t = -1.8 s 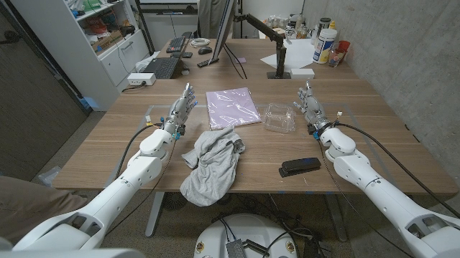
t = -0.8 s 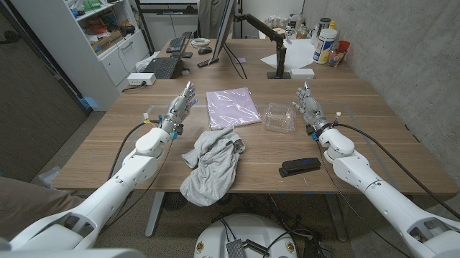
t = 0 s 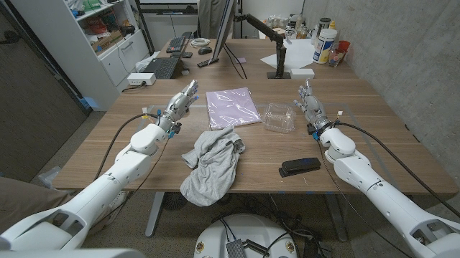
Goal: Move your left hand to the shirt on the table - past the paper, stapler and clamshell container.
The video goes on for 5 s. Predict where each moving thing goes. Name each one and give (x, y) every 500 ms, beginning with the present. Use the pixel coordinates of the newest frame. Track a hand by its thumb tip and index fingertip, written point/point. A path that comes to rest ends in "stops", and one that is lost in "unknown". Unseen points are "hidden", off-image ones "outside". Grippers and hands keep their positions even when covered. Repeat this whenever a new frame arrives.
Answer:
left robot hand: (194, 80)/(196, 82) (199, 81)/(199, 81) (202, 82)/(201, 79) (201, 84)/(200, 78) (201, 85)/(201, 77) (205, 87)/(204, 74) (208, 90)/(209, 74) (211, 95)/(213, 77) (213, 101)/(216, 80) (215, 105)/(220, 83) (217, 109)/(222, 87)

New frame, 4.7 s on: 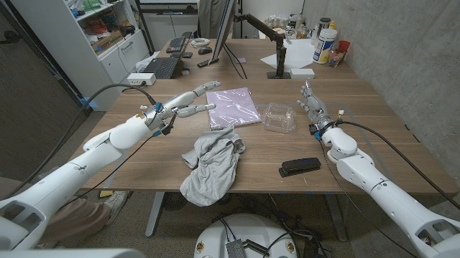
left robot hand: (216, 106)/(221, 84) (217, 111)/(224, 89) (217, 116)/(225, 94) (216, 120)/(224, 96) (220, 127)/(224, 102) (216, 133)/(225, 107) (214, 138)/(227, 110) (214, 143)/(228, 114) (214, 147)/(230, 118) (214, 151)/(231, 122) (212, 154)/(231, 126)

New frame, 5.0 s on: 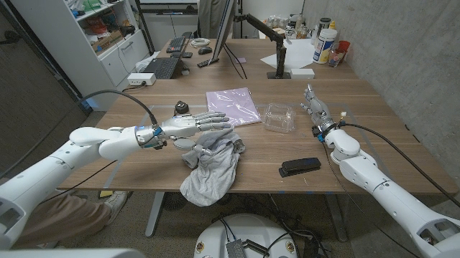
left robot hand: (212, 154)/(231, 126) (212, 158)/(232, 129) (214, 159)/(232, 132) (215, 160)/(233, 133) (215, 161)/(233, 135) (216, 162)/(234, 137) (217, 164)/(235, 138) (219, 164)/(237, 138) (222, 164)/(240, 139) stops

